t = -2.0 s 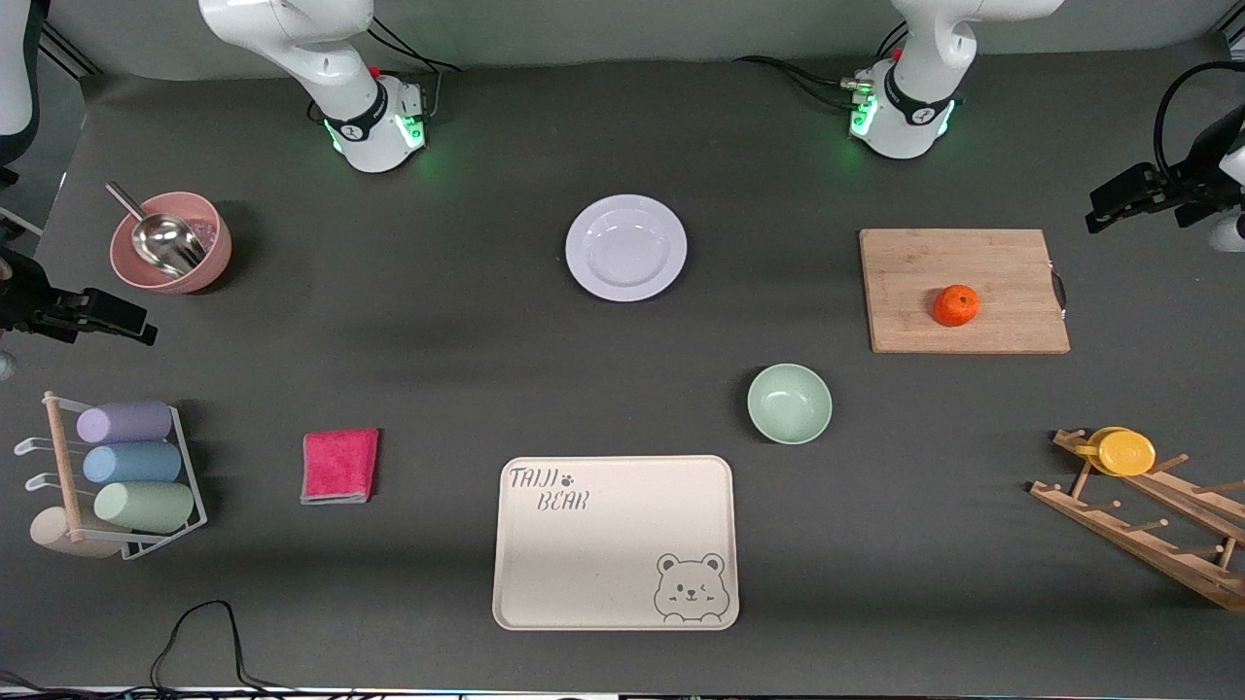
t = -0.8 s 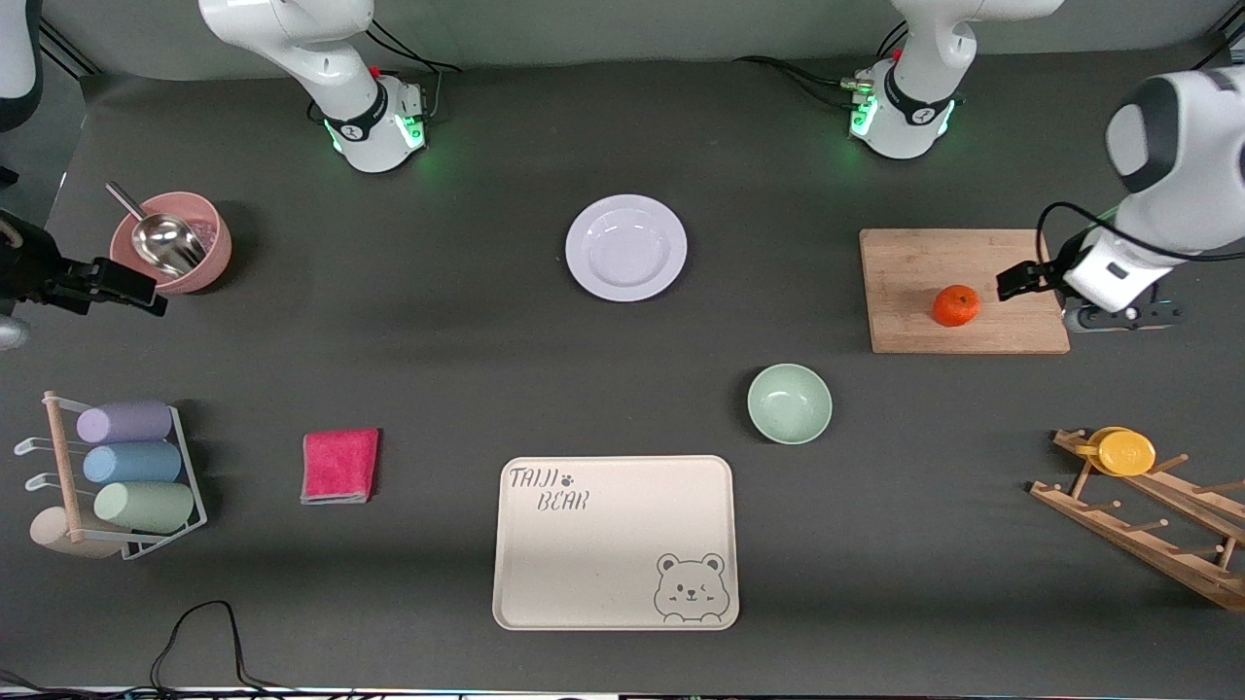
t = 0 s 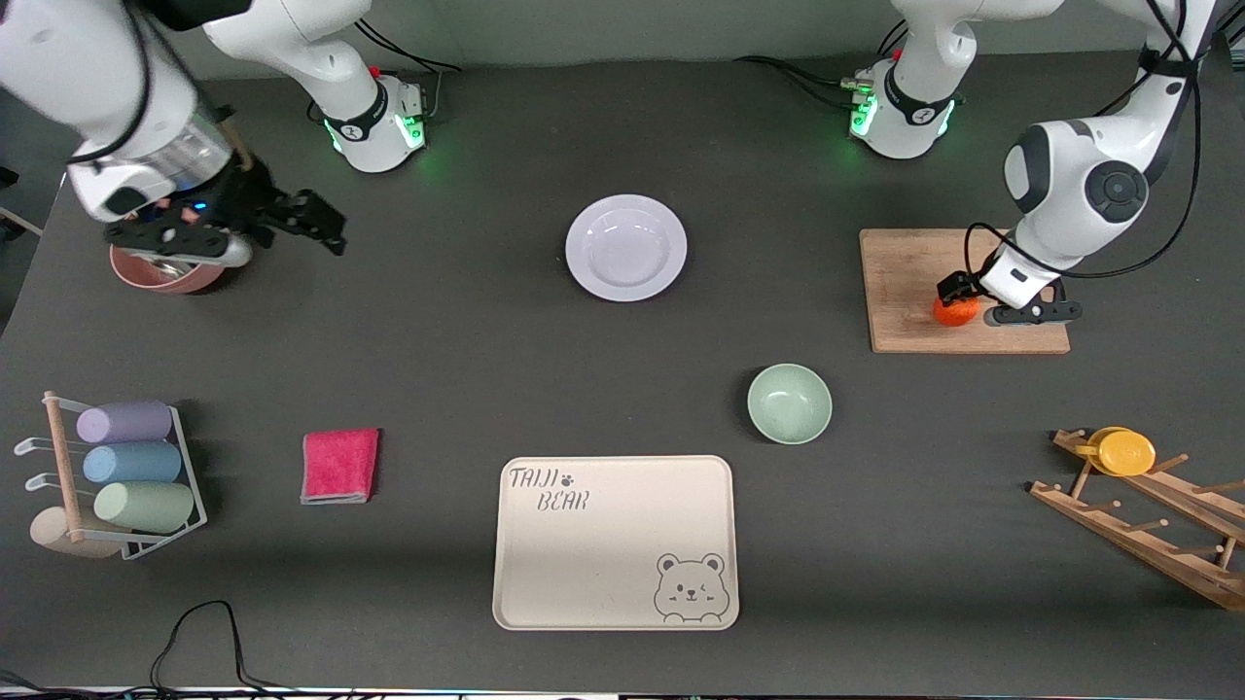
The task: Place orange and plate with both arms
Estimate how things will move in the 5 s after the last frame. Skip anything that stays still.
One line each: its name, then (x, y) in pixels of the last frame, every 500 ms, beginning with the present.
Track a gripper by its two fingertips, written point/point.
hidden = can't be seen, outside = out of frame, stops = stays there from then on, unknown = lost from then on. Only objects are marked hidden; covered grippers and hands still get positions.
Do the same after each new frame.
orange: (955, 305) (960, 305) (963, 303) (848, 279) (735, 253) (653, 239) (622, 244) (622, 247) hidden (622, 247) (622, 247)
robot's left gripper: (946, 302)/(998, 298) (942, 305)/(984, 302) (944, 304)/(980, 301) (847, 278)/(886, 269) (701, 258)/(740, 247) (620, 234)/(658, 227) (601, 243)/(635, 237) (599, 246)/(641, 237) (619, 257)/(670, 240) (760, 315)/(820, 282) (953, 344)/(1024, 321)
robot's right gripper: (275, 242)/(341, 249) (362, 214)/(417, 216) (426, 219)/(464, 210) (462, 238)/(481, 218) (499, 256)/(508, 232) (502, 263)/(509, 247) (502, 268)/(507, 257) (508, 269)/(512, 260) (513, 267)/(517, 258) (542, 260)/(546, 250) (560, 259)/(565, 250)

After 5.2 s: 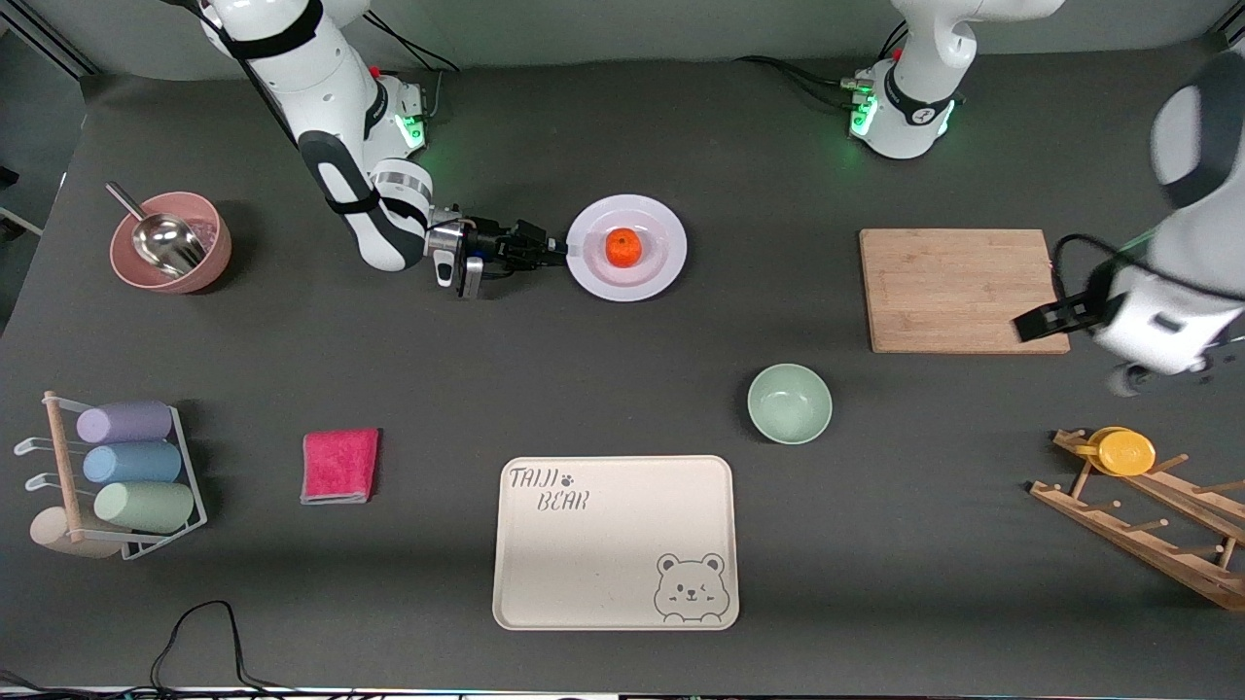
orange: (622, 247) (625, 251) (627, 254) (624, 268) (611, 300) (598, 333) (591, 385) (594, 474) (599, 547) (608, 541) (617, 534)
pale lavender plate: (626, 247) (629, 251) (631, 256) (628, 270) (615, 303) (602, 336) (594, 389) (597, 477) (601, 551) (610, 545) (619, 538)
robot's left gripper: (1027, 332)/(1102, 312) (1093, 285)/(1174, 273) (1080, 275)/(1158, 264) (1087, 262)/(1167, 252) (1080, 254)/(1162, 246) stops
robot's right gripper: (563, 259)/(568, 250) (578, 256)/(583, 247) (584, 253)/(584, 252) (581, 265)/(581, 264) (570, 254)/(570, 253) (546, 293)/(546, 292) (535, 403)/(535, 402) (547, 495)/(547, 495) (542, 549)/(543, 549) (554, 545)/(554, 545) (562, 535)/(562, 535)

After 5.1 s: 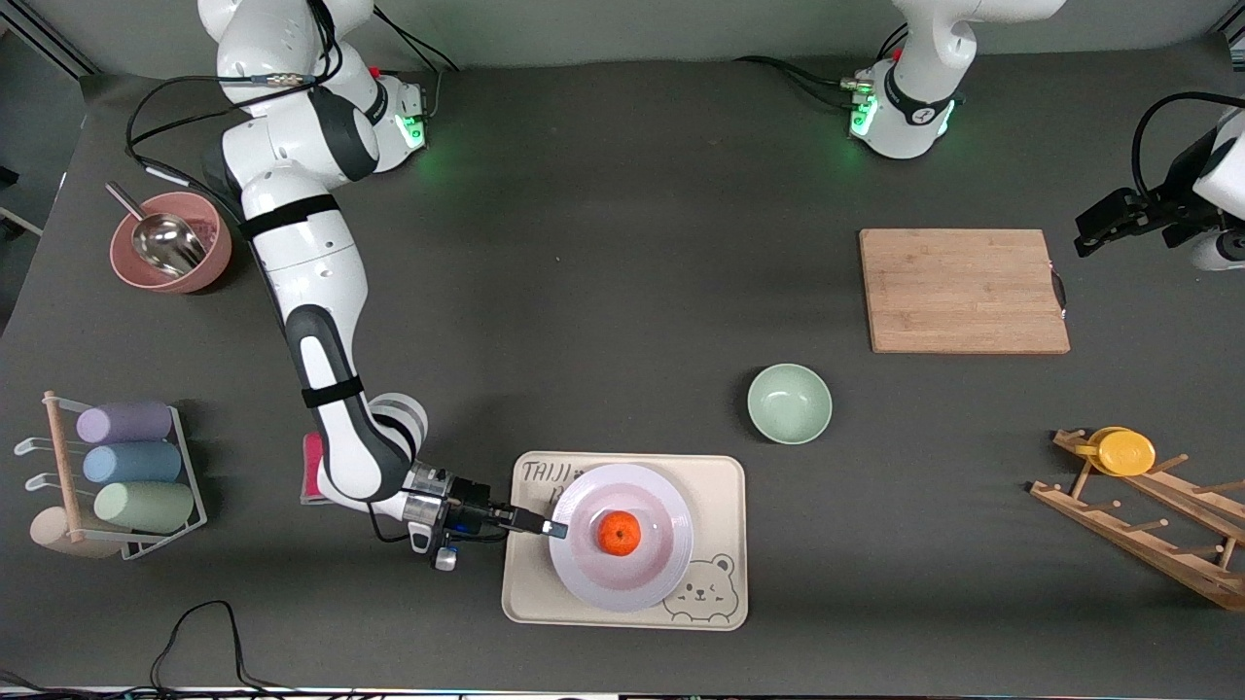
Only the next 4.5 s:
robot's right gripper: (565, 533)/(566, 533) (567, 529)/(570, 529) (546, 530)/(553, 529) (501, 524)/(512, 525) (395, 476)/(416, 473) (255, 392)/(300, 378) (132, 327)/(202, 316) (112, 314)/(185, 308) (87, 318)/(161, 316) (87, 318)/(162, 316)

